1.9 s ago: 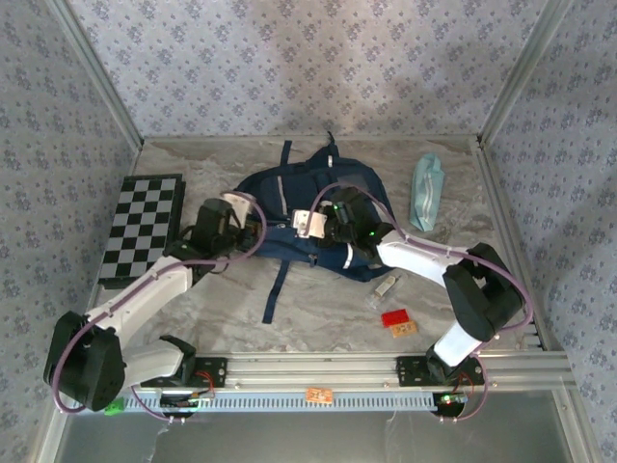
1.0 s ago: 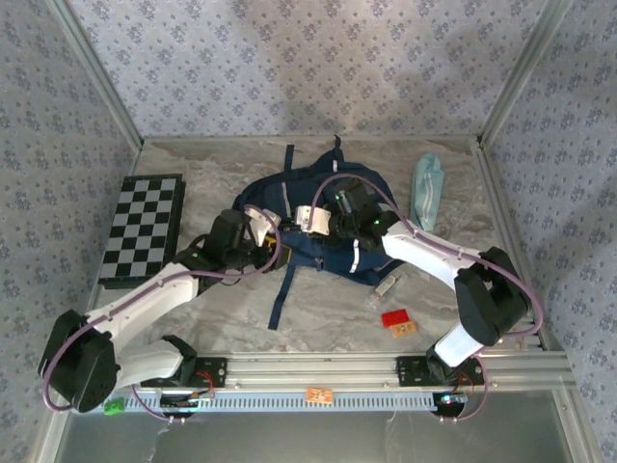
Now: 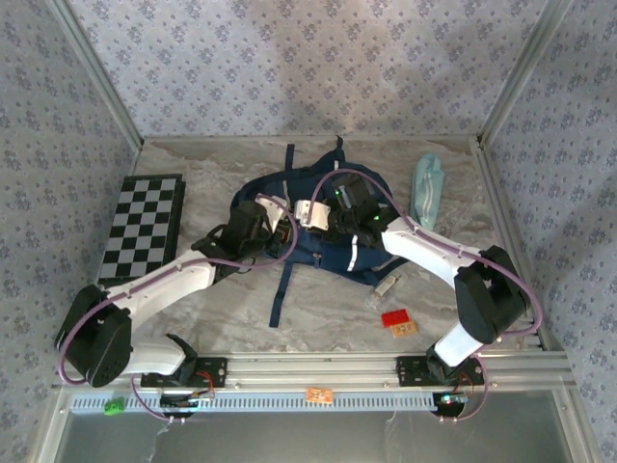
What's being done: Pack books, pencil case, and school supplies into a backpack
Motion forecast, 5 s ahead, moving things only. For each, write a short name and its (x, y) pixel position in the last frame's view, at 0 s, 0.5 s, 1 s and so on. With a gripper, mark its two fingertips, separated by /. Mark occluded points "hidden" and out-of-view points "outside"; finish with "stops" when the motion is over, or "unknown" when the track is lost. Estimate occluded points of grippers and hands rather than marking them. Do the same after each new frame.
navy blue backpack: (318, 220) (318, 219) (319, 219) (319, 218) (320, 218) (320, 218) (320, 218) (320, 218) (329, 210) stops
left gripper: (284, 246)/(288, 231) (267, 243)/(271, 231) (261, 238)/(267, 225) (255, 233)/(263, 219) (249, 228)/(258, 212) (249, 226)/(258, 213) (249, 224)/(257, 213) (249, 223)/(256, 214) (264, 237)/(275, 226) (270, 241)/(282, 230) (270, 238)/(280, 228)
right gripper: (323, 237)/(323, 226) (320, 236)/(320, 224) (313, 246)/(317, 222) (306, 255)/(313, 219) (299, 264)/(309, 217) (298, 267)/(304, 230) (296, 269)/(299, 242) (295, 272)/(293, 255) (312, 260)/(310, 244) (314, 256)/(311, 242) (307, 257)/(303, 245)

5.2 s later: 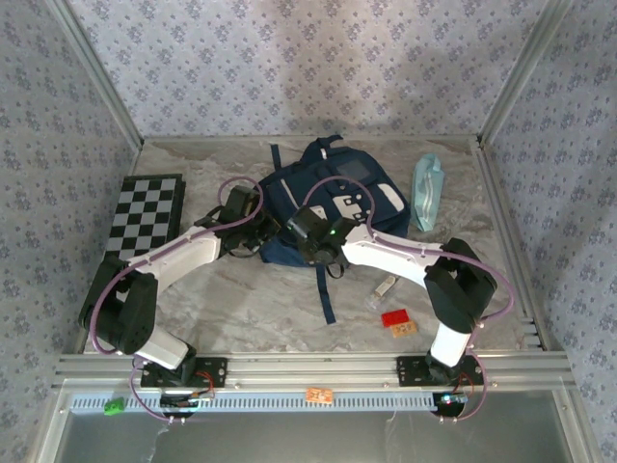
left gripper: (270, 237)/(280, 228) (267, 236)/(276, 227) (266, 237)/(275, 228) (264, 237)/(273, 228) (264, 243)/(272, 232) (278, 260)/(284, 247) (307, 267)/(311, 254) (321, 261)/(327, 250) (322, 260)/(328, 250) (321, 260)/(327, 250) (315, 258)/(321, 249)
right gripper: (304, 258)/(300, 246) (322, 255)/(318, 243) (315, 258)/(312, 243) (297, 259)/(293, 245) (297, 255)/(295, 241) (311, 249)/(312, 235) (329, 248)/(333, 236) (343, 250)/(346, 240) (345, 250)/(348, 240) (343, 253)/(344, 243) (336, 263)/(329, 253)

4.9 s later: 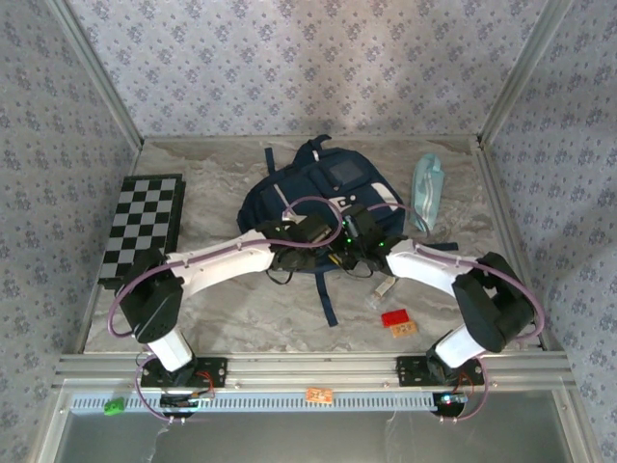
navy blue backpack: (322, 209) (322, 207) (322, 205) (324, 206) (309, 202) (300, 201) (300, 201) (305, 200) (309, 197) (309, 191) (310, 186)
left gripper: (315, 258)/(322, 249) (312, 258)/(319, 247) (308, 258)/(315, 248) (296, 258)/(302, 248) (307, 260)/(313, 250) (312, 260)/(318, 251) (294, 257)/(300, 248) (271, 235)/(276, 225) (260, 239)/(265, 228) (284, 234)/(291, 225) (312, 224)/(319, 216)
right gripper: (336, 264)/(330, 254) (334, 259)/(328, 250) (334, 256)/(328, 246) (344, 248)/(335, 237) (361, 218)/(346, 205) (347, 245)/(335, 235) (346, 241)/(333, 231) (362, 217)/(349, 207) (394, 211)/(374, 194) (421, 211)/(394, 196) (432, 212)/(403, 203)

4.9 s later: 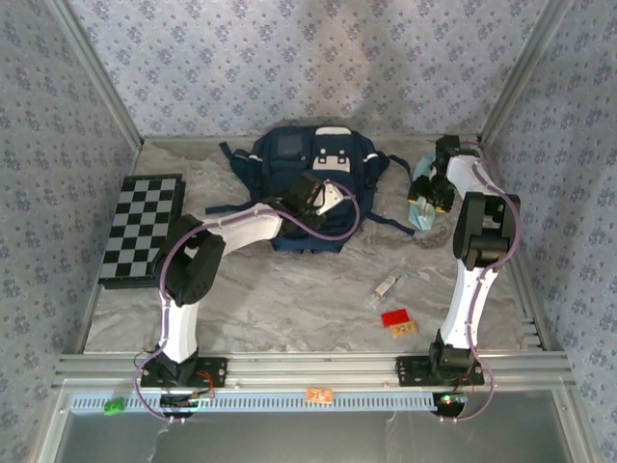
navy blue backpack: (309, 184) (312, 195) (315, 205) (315, 209) (314, 208) (313, 205) (313, 202) (313, 199) stops
light teal pencil case: (424, 192) (386, 201) (347, 210) (325, 215) (326, 227) (325, 237) (330, 229) (335, 221) (337, 219) stops
left gripper: (310, 228)/(317, 220) (318, 208)/(325, 201) (325, 189)/(332, 183) (326, 182)/(334, 176) (301, 204)/(309, 195) (277, 232)/(291, 215) (275, 239)/(289, 220) (283, 233)/(293, 211) (290, 227)/(297, 206) (288, 230)/(294, 206) (294, 229)/(299, 204)
right gripper: (441, 210)/(410, 201) (399, 219)/(376, 211) (357, 227)/(343, 221) (341, 227)/(331, 219) (342, 246)/(338, 234) (335, 248)/(332, 236) (340, 230)/(332, 219) (345, 218)/(333, 205) (347, 216)/(334, 201) (350, 218)/(338, 204) (351, 220)/(340, 206)

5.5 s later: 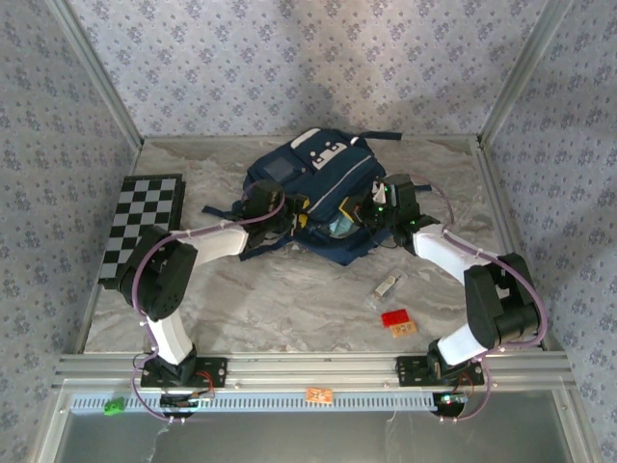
navy blue backpack: (316, 195) (316, 195) (318, 195) (319, 197) (324, 201) (325, 201) (319, 199) (313, 197) (323, 201) (332, 204) (339, 207)
light teal pencil case: (342, 219) (342, 220) (355, 206) (354, 208) (363, 205) (364, 207) (351, 208) (338, 208) (356, 215) (372, 219) (382, 217)
left gripper: (303, 227)/(308, 203) (308, 219)/(311, 205) (303, 204)/(307, 191) (302, 204)/(306, 191) (318, 209)/(322, 196) (317, 209)/(321, 197) (304, 205)/(309, 192) (291, 200)/(298, 187) (310, 208)/(316, 196) (326, 214)/(332, 203) (333, 213)/(339, 202)
right gripper: (352, 221)/(340, 207) (357, 225)/(342, 207) (320, 249)/(316, 235) (306, 237)/(303, 225) (329, 241)/(325, 227) (323, 242)/(320, 230) (330, 243)/(327, 230) (336, 244)/(334, 231) (323, 248)/(320, 235) (319, 247)/(317, 235) (332, 243)/(329, 231)

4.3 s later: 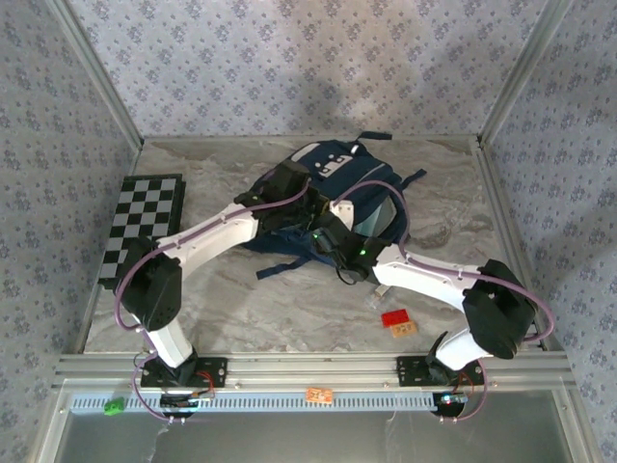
navy blue backpack: (329, 204) (339, 206) (338, 207) (338, 207) (337, 207) (333, 202) (328, 196) (323, 197) (319, 198) (311, 199) (305, 200)
light teal pencil case: (367, 220) (381, 218) (383, 215) (382, 215) (382, 216) hidden hidden hidden hidden hidden hidden
left gripper: (323, 214)/(329, 203) (333, 213)/(339, 203) (331, 213)/(338, 201) (323, 224)/(331, 206) (314, 236)/(323, 211) (295, 226)/(306, 201) (270, 205)/(285, 183) (269, 225)/(283, 201) (280, 240)/(289, 223) (265, 228)/(273, 216) (251, 222)/(261, 209)
right gripper: (314, 250)/(311, 237) (330, 242)/(327, 230) (335, 246)/(332, 234) (334, 248)/(332, 236) (332, 250)/(331, 237) (327, 249)/(325, 235) (320, 246)/(316, 231) (310, 251)/(306, 233) (315, 254)/(311, 236) (323, 254)/(318, 237) (326, 250)/(321, 234)

